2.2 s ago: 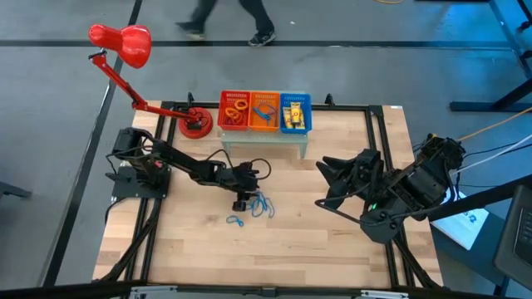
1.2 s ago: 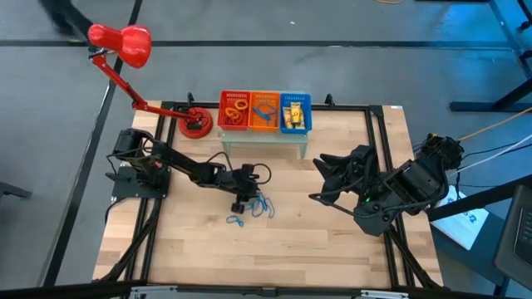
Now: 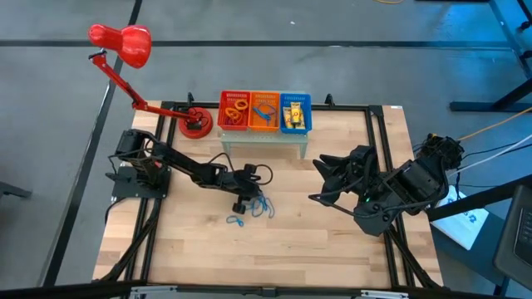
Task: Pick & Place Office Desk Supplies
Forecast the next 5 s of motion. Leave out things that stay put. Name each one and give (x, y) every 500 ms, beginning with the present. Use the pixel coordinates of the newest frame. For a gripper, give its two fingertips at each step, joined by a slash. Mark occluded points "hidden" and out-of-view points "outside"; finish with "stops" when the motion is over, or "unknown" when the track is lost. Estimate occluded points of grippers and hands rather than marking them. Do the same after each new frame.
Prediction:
thin pale blue rubber band: (258, 197) (274, 194) (273, 145) (272, 113) (269, 108) stops
robot's left gripper: (263, 192)/(262, 194) (275, 188)/(275, 188) (292, 155)/(292, 155) (266, 103)/(266, 103) (263, 99)/(264, 101) (260, 112)/(262, 120) (231, 192)/(228, 200) (235, 199)/(232, 207) (237, 207)/(234, 214) (240, 205)/(236, 213) (243, 204)/(240, 211)

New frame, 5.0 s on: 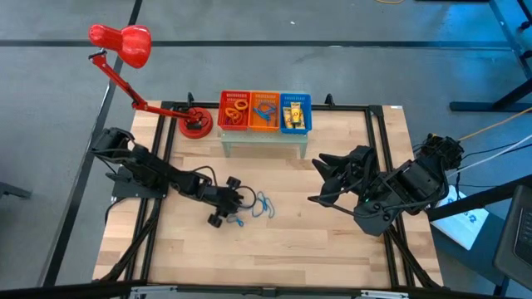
blue rubber band: (242, 207) (242, 207) (242, 207) (245, 206) (283, 185) (295, 122) (280, 113) (270, 108) stops
robot's left gripper: (243, 204)/(240, 211) (241, 209)/(238, 214) (243, 208)/(241, 212) (247, 201)/(247, 201) (283, 177)/(283, 177) (293, 106)/(293, 106) (264, 85)/(264, 85) (262, 97)/(262, 97) (258, 88)/(261, 93) (251, 127)/(249, 135) (237, 186)/(233, 194)

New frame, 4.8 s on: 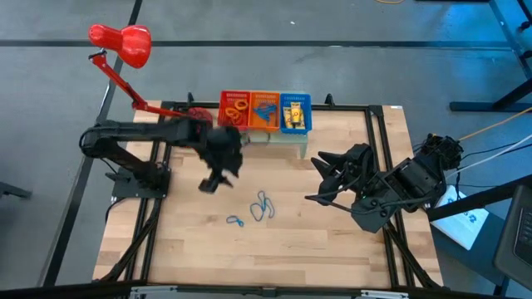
small twisted blue rubber band: (235, 220) (235, 220) (235, 220) hidden hidden hidden (261, 181) (270, 112) stops
robot's left gripper: (238, 167)/(234, 176) (240, 203)/(237, 211) (246, 212)/(242, 219) (249, 214)/(246, 220) (247, 212)/(245, 218) (246, 213)/(246, 214) (267, 169)/(267, 169) (269, 85)/(269, 85) (266, 87)/(266, 88) (265, 87)/(266, 88) (262, 84)/(266, 93)
robot's right gripper: (312, 159)/(319, 153) (311, 161)/(317, 156) (308, 163)/(314, 158) (306, 166)/(312, 161) (306, 167)/(312, 162) (306, 167)/(312, 162) (305, 163)/(311, 158) (304, 158)/(310, 153) stops

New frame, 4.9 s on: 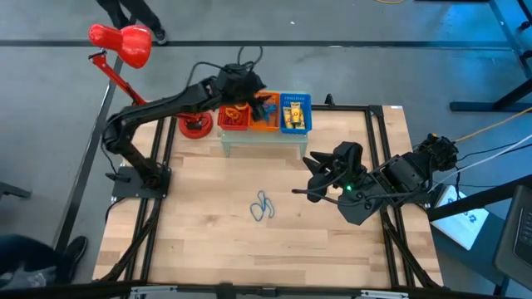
blue rubber band: (258, 212) (258, 212) (258, 212) (258, 212) hidden hidden hidden hidden (277, 182) (275, 163) (272, 132)
robot's left gripper: (259, 78)/(264, 87) (259, 149)/(256, 159) (258, 181)/(256, 190) (267, 197)/(263, 206) (267, 198)/(265, 207) (264, 209)/(260, 218) (264, 205)/(262, 212) (262, 214)/(262, 214) (273, 205)/(273, 205) (275, 123)/(275, 123) (268, 90)/(268, 90)
robot's right gripper: (304, 158)/(311, 153) (304, 158)/(311, 153) (301, 163)/(307, 158) (296, 168)/(303, 163) (296, 170)/(303, 166) stops

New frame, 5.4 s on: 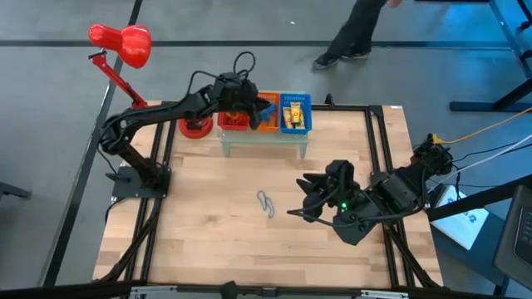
blue rubber band: (262, 199) (262, 199) (262, 199) (262, 199) (262, 199) (262, 199) (261, 200) (261, 202) (261, 196) (263, 154) (263, 115)
robot's left gripper: (265, 96)/(266, 98) (266, 109)/(267, 117) (251, 181)/(248, 187) (260, 189)/(258, 195) (264, 192)/(262, 198) (263, 192)/(262, 198) (264, 190)/(263, 196) (262, 193)/(262, 198) (258, 202)/(258, 202) (261, 148)/(261, 148) (259, 105)/(259, 105)
robot's right gripper: (297, 180)/(304, 175) (298, 181)/(304, 176) (298, 176)/(305, 171) (298, 174)/(305, 169) (298, 174)/(304, 170) (298, 176)/(304, 172) (298, 175)/(304, 171) (298, 175)/(304, 171) (298, 175)/(304, 171) (298, 172)/(304, 168) (297, 169)/(303, 165)

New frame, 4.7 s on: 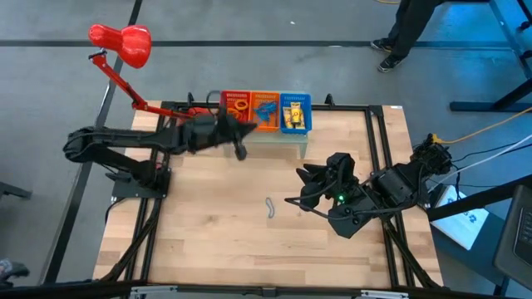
blue rubber band: (258, 124) (267, 110) stops
robot's left gripper: (254, 120)/(254, 120) (263, 103)/(263, 103) (261, 94)/(264, 100) (269, 141)/(267, 149) (267, 202)/(262, 210) (271, 208)/(267, 216) (274, 208)/(270, 215) (276, 202)/(273, 210) (275, 205)/(272, 212) (274, 206)/(273, 209) (283, 205)/(283, 205)
robot's right gripper: (297, 170)/(304, 165) (296, 169)/(303, 165) (297, 170)/(303, 166) (295, 173)/(302, 168) (295, 171)/(302, 167) (290, 177)/(297, 173) stops

